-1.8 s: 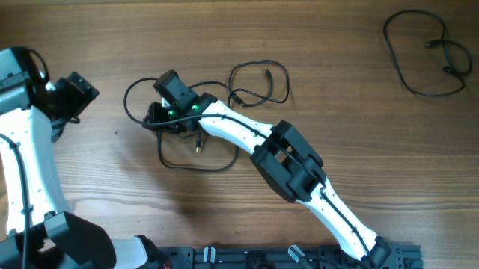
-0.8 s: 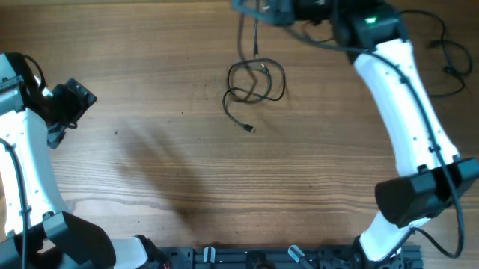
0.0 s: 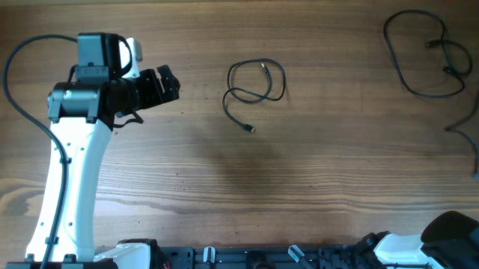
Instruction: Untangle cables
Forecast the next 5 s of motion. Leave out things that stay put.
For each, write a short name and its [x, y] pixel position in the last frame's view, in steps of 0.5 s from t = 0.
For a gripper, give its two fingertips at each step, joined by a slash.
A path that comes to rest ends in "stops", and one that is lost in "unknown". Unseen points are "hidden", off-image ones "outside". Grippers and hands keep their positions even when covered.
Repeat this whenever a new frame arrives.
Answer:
long black cable: [467, 134] [469, 119] [466, 130] [462, 148] stops
short coiled black cable: [254, 90] [254, 90] [254, 90] [254, 90] [253, 90] [292, 61] [354, 51] [414, 67] [423, 76] [432, 84] [436, 87]
robot's left gripper: [142, 96]/[178, 84] [162, 97]/[199, 89] stops
robot's right gripper: outside outside [446, 7]/[462, 38] [322, 42]/[346, 59] [270, 90]/[285, 95] [286, 83]/[286, 83] [431, 13]/[431, 13] [434, 46]/[438, 50] [398, 10]/[424, 28] [359, 53]/[391, 56] [324, 82]/[364, 49]

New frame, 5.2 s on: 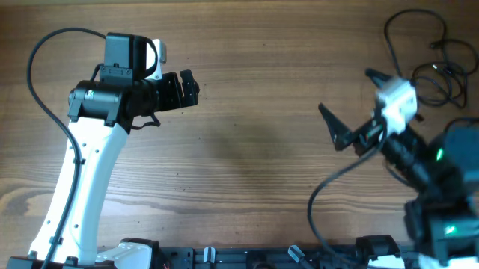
robot's left gripper: [160, 96]/[197, 88] [160, 96]/[197, 88] [160, 96]/[197, 88] [160, 96]/[197, 89] [116, 77]/[156, 69] [114, 123]/[156, 124] [127, 136]/[167, 139] [134, 140]/[172, 144] [139, 141]/[177, 146] stops
robot's right gripper: [321, 105]/[366, 72] [320, 146]/[362, 126] [317, 152]/[356, 133] stops

